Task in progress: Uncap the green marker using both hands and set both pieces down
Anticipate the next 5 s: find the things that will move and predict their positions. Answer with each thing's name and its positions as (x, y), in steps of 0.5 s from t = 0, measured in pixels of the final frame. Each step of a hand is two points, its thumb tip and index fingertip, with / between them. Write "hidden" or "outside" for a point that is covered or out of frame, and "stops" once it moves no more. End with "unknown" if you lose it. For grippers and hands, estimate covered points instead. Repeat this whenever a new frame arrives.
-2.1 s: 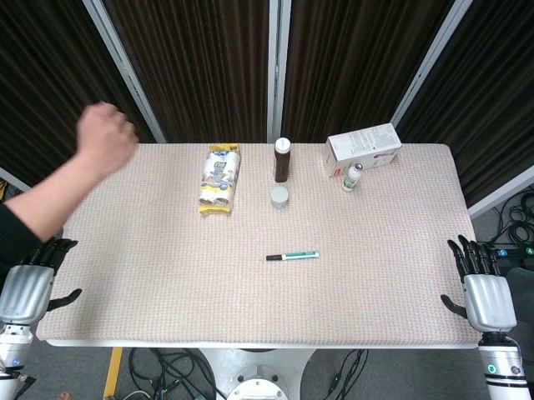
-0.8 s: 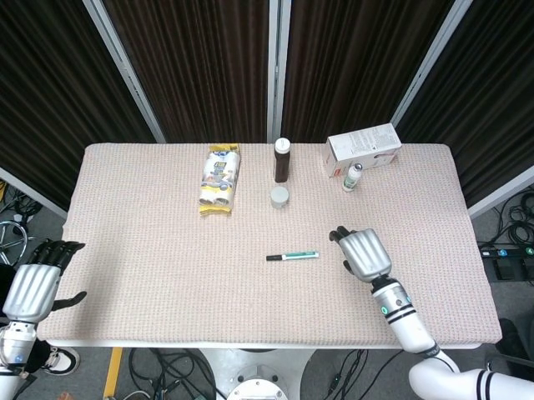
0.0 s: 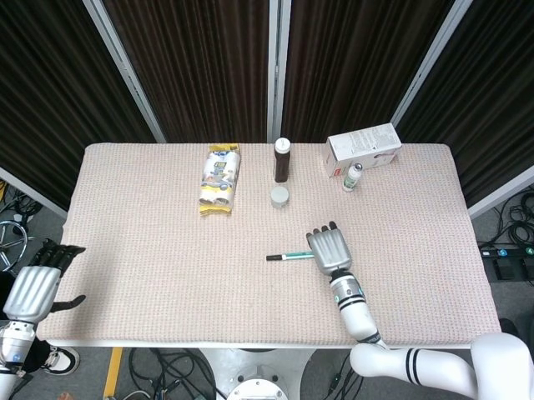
green and white marker: (296, 256) (296, 256) (296, 256) (296, 256) (300, 256) (310, 233) (314, 214) (312, 208) (292, 208) (282, 212) (281, 219)
black marker cap: (274, 258) (274, 258) (274, 258) (274, 258) (279, 262) (288, 239) (290, 218) (286, 212) (267, 214) (259, 218) (257, 225)
left robot hand: (85, 297)/(85, 248) (84, 297)/(84, 249) (83, 298)/(83, 250) (85, 297)/(85, 249) (88, 296)/(88, 248) (106, 282)/(109, 234) (135, 254)/(139, 211) (176, 237)/(177, 201) (197, 224)/(198, 195) (214, 218)/(214, 191) (214, 228)/(214, 207)
right robot hand: (316, 258)/(308, 238) (310, 258)/(301, 245) (308, 258)/(300, 247) (306, 258)/(300, 249) (309, 255)/(303, 248) (321, 233)/(315, 226) (326, 215)/(320, 207) (325, 209)/(318, 202) (304, 208)/(297, 199) (295, 212)/(288, 203) (293, 219)/(286, 211)

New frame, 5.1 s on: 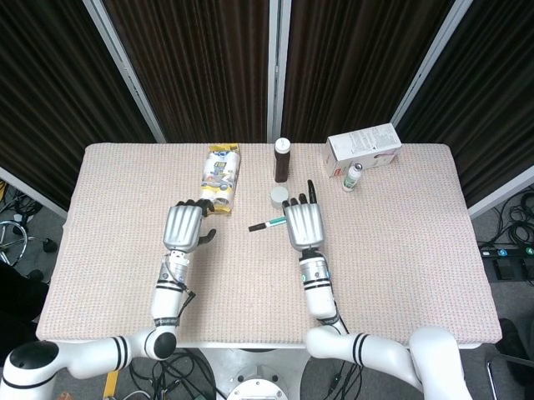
green and white marker: (280, 221) (273, 223) (269, 222) (265, 224) (262, 226) (260, 226) (264, 225) (286, 227) (305, 234) stops
black marker cap: (257, 227) (249, 230) (246, 228) (242, 231) (239, 233) (237, 234) (232, 233) (208, 231) (187, 235) (195, 242) (205, 240)
left robot hand: (214, 230)/(214, 210) (224, 232)/(223, 213) (238, 239)/(237, 222) (242, 240)/(240, 223) (242, 239)/(239, 225) (240, 239)/(238, 228) (236, 236)/(233, 229) (215, 230)/(212, 227) (191, 235)/(186, 228) (185, 246)/(179, 227) (172, 238)/(166, 209)
right robot hand: (293, 220)/(286, 212) (285, 223)/(279, 214) (281, 222)/(275, 213) (277, 223)/(271, 216) (274, 225)/(268, 217) (273, 225)/(266, 218) (277, 224)/(271, 217) (299, 227)/(292, 219) (319, 238)/(313, 226) (321, 250)/(316, 226) (332, 243)/(326, 210)

